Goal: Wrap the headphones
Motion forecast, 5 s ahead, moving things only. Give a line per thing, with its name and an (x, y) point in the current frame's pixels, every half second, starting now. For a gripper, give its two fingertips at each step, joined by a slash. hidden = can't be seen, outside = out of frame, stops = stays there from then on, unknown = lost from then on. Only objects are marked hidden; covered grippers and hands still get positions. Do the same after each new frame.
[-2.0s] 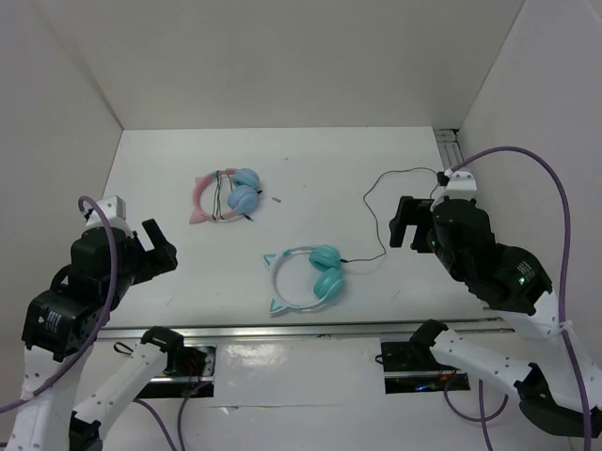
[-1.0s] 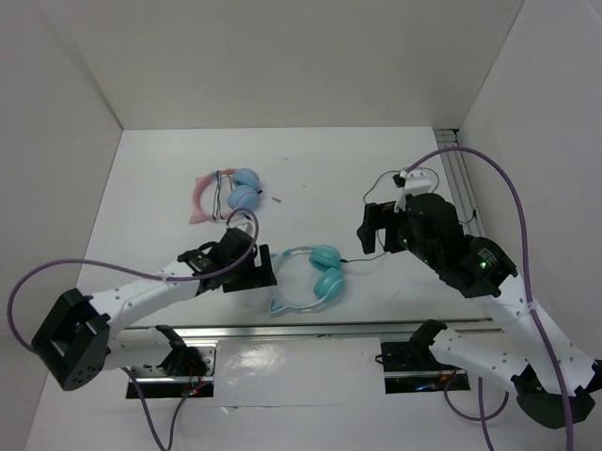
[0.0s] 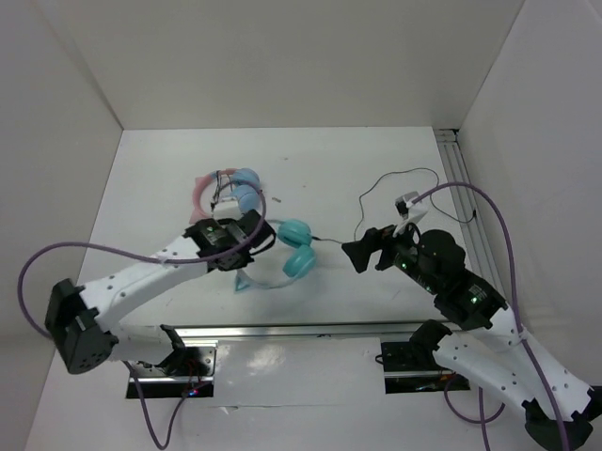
teal cat-ear headphones: (276, 255) (217, 205) (204, 200) (224, 215) (286, 268) (291, 279) (296, 287) (297, 286) (286, 271) (285, 243) (273, 193)
black headphone cable: (388, 195) (363, 208) (358, 212) (362, 213) (371, 243) (365, 256) (362, 259) (360, 259) (352, 252) (338, 228) (290, 206)
robot's left gripper: (234, 259)/(236, 258) (166, 212)/(167, 212) (152, 208)/(154, 207) (178, 215)/(180, 215) (262, 244)/(263, 244) (272, 254)/(273, 255) (275, 256)/(276, 257) (278, 256)/(279, 257) (262, 247)/(263, 248) (248, 220)/(249, 221) (224, 189)/(225, 189)
robot's right gripper: (342, 243)/(371, 232) (307, 230)/(332, 211) (306, 220)/(307, 219) (331, 203)/(331, 203) (340, 199)/(340, 199) (326, 222)/(326, 222) (319, 227)/(319, 227) (315, 229)/(315, 229) (305, 231)/(305, 231) (282, 243)/(289, 235) (277, 268)/(277, 268)

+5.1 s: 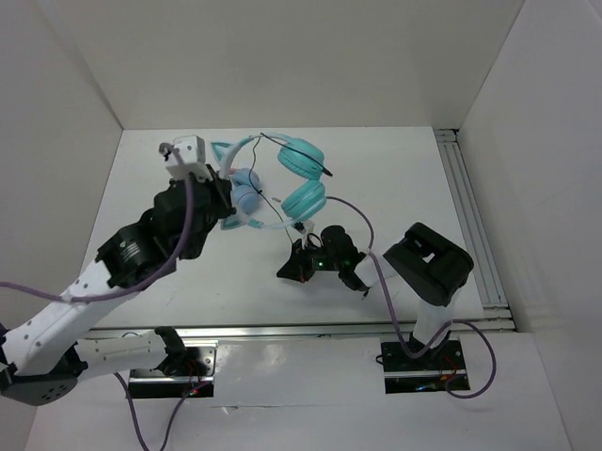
teal cat-ear headphones: (271, 182) (235, 162) (252, 198) (277, 231) (290, 252) (294, 253) (292, 243) (289, 232) (281, 220) (271, 213) (266, 208)
black headphone cable: (280, 202) (259, 216) (274, 235) (299, 237) (314, 239) (312, 240) (305, 238) (299, 227) (289, 214) (278, 206) (272, 203)
robot's left gripper: (225, 181)/(227, 181) (190, 167)/(191, 166) (213, 192)/(214, 192) (257, 223)/(258, 223) (254, 237)/(256, 237) (262, 234)/(264, 235) (257, 223)/(258, 223) (247, 210)/(248, 211) (239, 210)/(240, 211) (225, 205)/(227, 205) (222, 203)/(223, 203)
robot's right gripper: (276, 273)/(276, 273) (271, 288)/(271, 288) (269, 263)/(269, 263) (309, 201)/(309, 201) (333, 189)/(333, 189) (319, 201)/(319, 201) (293, 221)/(296, 218) (279, 240)/(282, 237) (271, 252)/(274, 249) (272, 254)/(276, 251) (276, 254)/(276, 254)

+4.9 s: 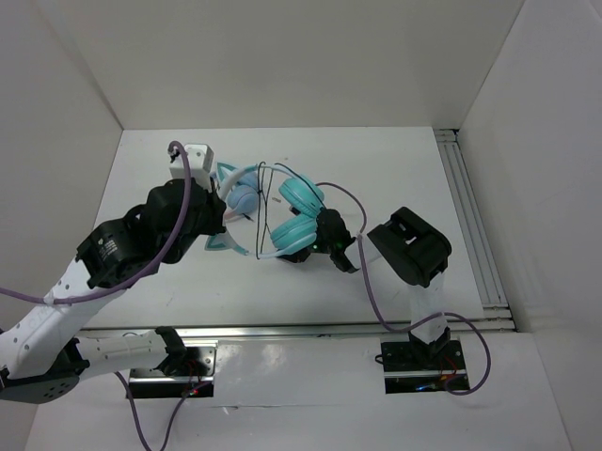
teal cat-ear headphones: (267, 210) (259, 200) (245, 190) (255, 211) (300, 260) (297, 263) (289, 266) (277, 262) (266, 258) (245, 262) (234, 263)
black headphone cable: (273, 204) (266, 199) (252, 206) (262, 219) (308, 253) (306, 258) (298, 260) (285, 255) (270, 253) (249, 257) (239, 258)
robot's left gripper: (222, 203)/(223, 203) (210, 196)/(211, 196) (202, 193)/(203, 193) (217, 212)/(218, 212) (269, 240)/(270, 241) (267, 242)/(268, 243) (262, 244)/(263, 245) (246, 234)/(247, 235) (235, 243)/(236, 243) (210, 253)/(211, 253) (203, 250)/(204, 251)
robot's right gripper: (275, 254)/(276, 253) (284, 260)/(285, 260) (278, 280)/(279, 279) (292, 248)/(293, 247) (327, 215)/(328, 215) (320, 221)/(321, 221) (317, 225)/(325, 218) (321, 221)/(343, 208) (330, 215)/(358, 203) (330, 208)/(362, 195) (321, 217)/(350, 200)

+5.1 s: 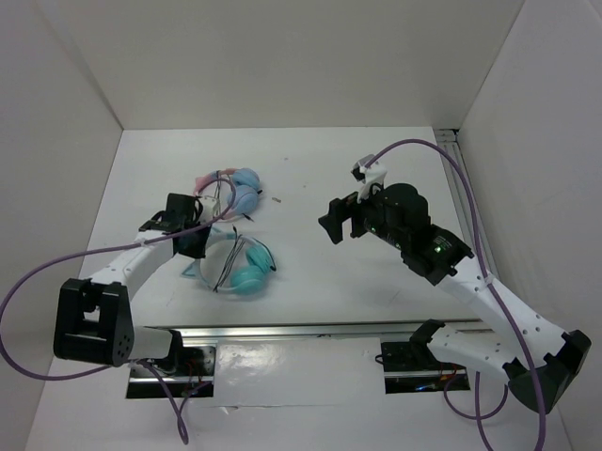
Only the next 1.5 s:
teal cat-ear headphones: (231, 263) (222, 258) (217, 257) (215, 257)
black headphone cable: (236, 258) (226, 253) (221, 252) (218, 253)
robot's left gripper: (202, 252)/(203, 252) (190, 248)/(194, 249) (167, 239)/(198, 244) (155, 200)/(191, 195)
robot's right gripper: (320, 219)/(348, 201) (317, 222)/(345, 203) (317, 222)/(345, 203) (330, 203)/(364, 189)

